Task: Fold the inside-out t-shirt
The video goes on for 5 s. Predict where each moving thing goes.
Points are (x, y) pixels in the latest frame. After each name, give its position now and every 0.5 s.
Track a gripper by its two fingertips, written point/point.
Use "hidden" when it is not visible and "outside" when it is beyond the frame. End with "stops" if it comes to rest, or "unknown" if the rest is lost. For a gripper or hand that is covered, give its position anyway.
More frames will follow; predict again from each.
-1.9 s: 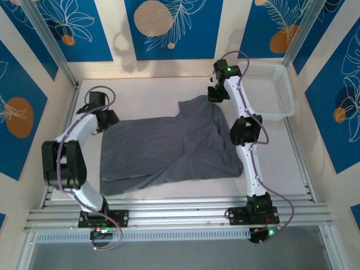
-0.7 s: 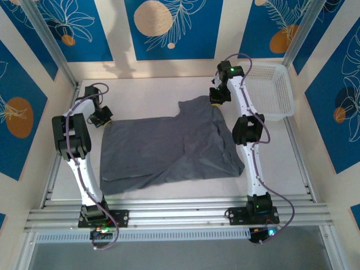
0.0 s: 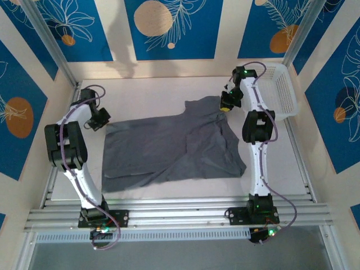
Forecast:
gray t-shirt: (175, 146) (175, 148) (175, 153) (175, 155) (175, 157) stops
robot's left gripper: (106, 124)/(106, 124) (103, 127)/(103, 127) (102, 138)/(102, 138) (103, 161)/(107, 157) (108, 146)/(116, 139) (123, 152)/(133, 147) (123, 153)/(134, 149) (123, 154)/(134, 150) (127, 155)/(138, 152) (142, 154)/(154, 154) (141, 155)/(154, 155)
robot's right gripper: (221, 109)/(221, 109) (221, 110)/(221, 110) (223, 117)/(223, 117) (224, 141)/(228, 143) (214, 116)/(223, 119) (190, 125)/(197, 125) (196, 126)/(196, 126) (200, 159)/(200, 159) (210, 146)/(218, 149) (201, 130)/(210, 132) (204, 133)/(206, 133)

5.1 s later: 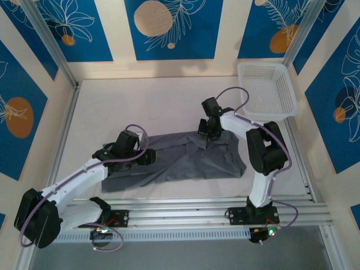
gray t-shirt: (174, 159) (174, 158) (174, 158) (171, 155) (158, 147) (148, 141) (147, 141) (147, 141) (149, 141) stops
robot's left gripper: (141, 155)/(154, 155) (142, 154)/(155, 154) (142, 153)/(142, 153) (133, 148)/(133, 148) (150, 110)/(151, 110) (154, 102)/(160, 101) (120, 144)/(129, 140) (117, 169)/(127, 164) (118, 171)/(128, 165) (124, 182)/(132, 176) (132, 178)/(135, 175)
robot's right gripper: (204, 133)/(204, 133) (211, 165)/(222, 167) (216, 141)/(216, 141) (219, 145)/(219, 145) (199, 155)/(199, 155) (156, 163)/(157, 163) (175, 173)/(183, 174) (168, 173)/(176, 174) (170, 172)/(170, 172) (175, 169)/(176, 169) (176, 170)/(176, 170)

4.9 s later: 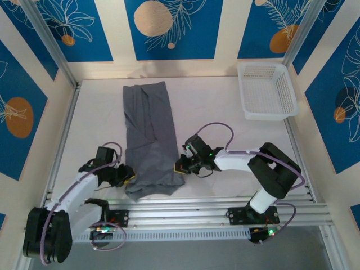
gray t-shirt: (151, 141) (151, 141) (152, 141) (156, 141) (158, 126) (160, 122) (160, 120) (160, 120) (164, 135) (169, 149) (170, 151)
robot's left gripper: (130, 179)/(134, 175) (128, 181)/(136, 174) (136, 175)/(139, 173) (139, 176)/(139, 176) (135, 140)/(135, 140) (137, 110)/(140, 108) (128, 129)/(137, 123) (139, 144)/(144, 140) (142, 145)/(142, 145) (137, 173)/(146, 168) (141, 162)/(149, 158)
robot's right gripper: (175, 169)/(176, 169) (176, 170)/(176, 170) (176, 170)/(176, 170) (181, 171)/(181, 171) (180, 139)/(180, 139) (175, 102)/(179, 104) (187, 117)/(197, 120) (184, 136)/(188, 138) (188, 138)/(188, 138) (194, 167)/(202, 169) (187, 153)/(193, 156)

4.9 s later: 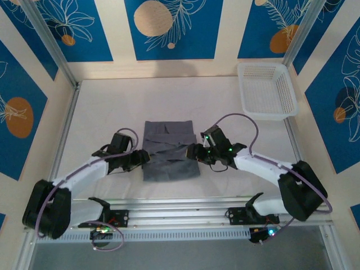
gray t-shirt: (170, 151) (170, 151) (170, 151) (170, 151) (170, 151) (170, 151) (171, 151) (171, 147) (168, 106) (172, 130) (175, 152)
robot's left gripper: (139, 164)/(148, 159) (145, 158)/(148, 156) (150, 134)/(150, 134) (136, 124)/(146, 118) (140, 130)/(151, 126) (146, 128)/(152, 125) (152, 128)/(157, 126) (154, 125)/(155, 125) (141, 102)/(141, 102) (150, 154)/(151, 153) (152, 143)/(153, 143)
robot's right gripper: (188, 154)/(196, 157) (185, 148)/(185, 148) (188, 132)/(189, 132) (194, 114)/(201, 117) (184, 126)/(192, 127) (184, 127)/(190, 128) (183, 126)/(191, 128) (185, 126)/(186, 126) (188, 98)/(189, 98) (193, 152)/(194, 152) (193, 139)/(193, 140)

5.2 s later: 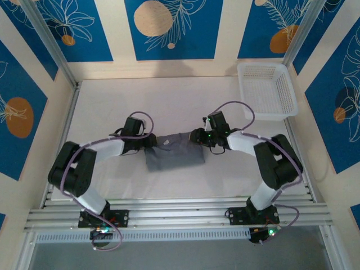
gray t-shirt: (175, 151) (175, 151) (163, 147) (138, 139) (113, 130) (101, 114) (96, 106) (96, 101) (98, 97) stops
robot's left gripper: (147, 142)/(154, 140) (156, 140)/(166, 139) (148, 138)/(161, 134) (125, 140)/(142, 137) (115, 147)/(127, 139) (109, 129)/(116, 123) (96, 116)/(106, 109) (86, 112)/(95, 105) (91, 102)/(99, 93) (88, 109)/(103, 99) (95, 141)/(114, 136)
robot's right gripper: (191, 137)/(197, 139) (184, 140)/(190, 141) (193, 146)/(200, 150) (138, 136)/(143, 138) (162, 131)/(169, 134) (187, 138)/(194, 141) (190, 132)/(197, 136) (188, 131)/(195, 135) (188, 130)/(195, 133) (218, 124)/(233, 129) (233, 133)/(251, 136)

